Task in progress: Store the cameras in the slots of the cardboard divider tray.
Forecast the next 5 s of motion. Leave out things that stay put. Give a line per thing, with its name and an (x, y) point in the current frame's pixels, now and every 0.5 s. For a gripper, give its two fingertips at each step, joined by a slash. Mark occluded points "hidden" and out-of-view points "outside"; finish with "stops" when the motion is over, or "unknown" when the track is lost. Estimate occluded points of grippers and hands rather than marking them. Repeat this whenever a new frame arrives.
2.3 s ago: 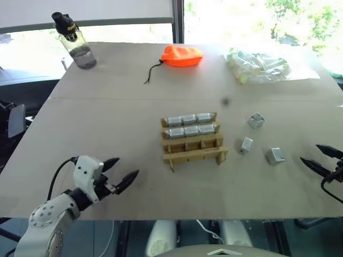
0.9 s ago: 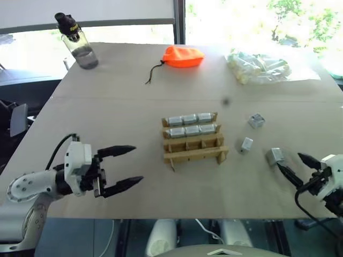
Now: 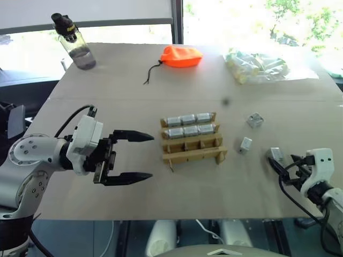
small silver camera: (275, 156) (276, 154) (248, 134) (200, 135) (176, 146) (175, 147) stops
left gripper: (154, 138)/(153, 175) (153, 139)/(155, 174) (148, 140)/(152, 173) (136, 144)/(144, 176) (126, 148)/(137, 179) (121, 146)/(132, 177) (120, 145)/(131, 175) (125, 147)/(135, 177) (145, 142)/(152, 175) (155, 130)/(158, 161) (155, 132)/(156, 162)
right gripper: (267, 157)/(290, 155) (269, 154)/(285, 152) (242, 136)/(252, 128) (197, 139)/(202, 126) (175, 150)/(177, 137) (176, 152)/(176, 139) (175, 152)/(175, 139) (177, 161)/(170, 134) (223, 141)/(232, 119) (232, 139)/(255, 134) (229, 143)/(252, 142)

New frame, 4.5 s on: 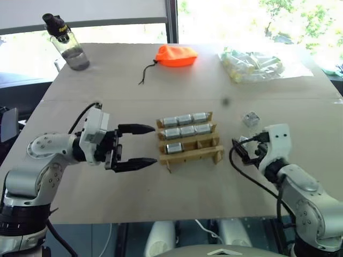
small silver camera: (242, 145) (242, 145) (242, 143) (221, 143) (199, 142) (195, 145) (194, 144) (192, 146) stops
left gripper: (155, 130)/(158, 161) (155, 132)/(156, 162) (153, 133)/(154, 163) (148, 135)/(152, 165) (144, 137)/(149, 168) (141, 141)/(146, 173) (138, 144)/(142, 178) (138, 143)/(143, 178) (145, 141)/(147, 177) (151, 124)/(155, 156) (155, 119)/(161, 148)
right gripper: (232, 139)/(255, 134) (229, 143)/(252, 142) (236, 144)/(248, 142) (218, 146)/(226, 138) (200, 148)/(205, 135) (198, 151)/(198, 137) (198, 149)/(196, 137) (200, 156)/(191, 134) (223, 118)/(232, 95) (247, 125)/(265, 115) (241, 122)/(255, 110)

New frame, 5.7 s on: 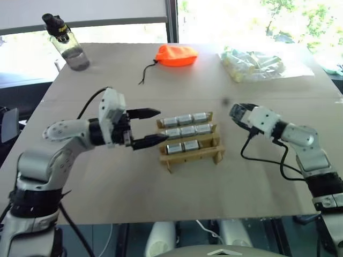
small silver camera: (238, 112) (212, 121) (208, 120) (208, 120) (212, 119) (215, 131) (216, 134) (214, 137) (211, 140) (211, 142) (211, 143)
left gripper: (161, 112)/(169, 137) (191, 106)/(199, 124) (199, 112)/(205, 125) (202, 116)/(206, 122) (206, 116)/(210, 123) (208, 128)/(212, 134) (210, 132)/(213, 139) (208, 134)/(211, 141) (205, 138)/(207, 145) (204, 131)/(210, 149) (201, 124)/(210, 148)
right gripper: (232, 118)/(241, 104) (214, 127)/(209, 111) (210, 125)/(204, 110) (211, 125)/(204, 110) (218, 137)/(219, 110) (250, 158)/(256, 136) (263, 168)/(267, 143) stops

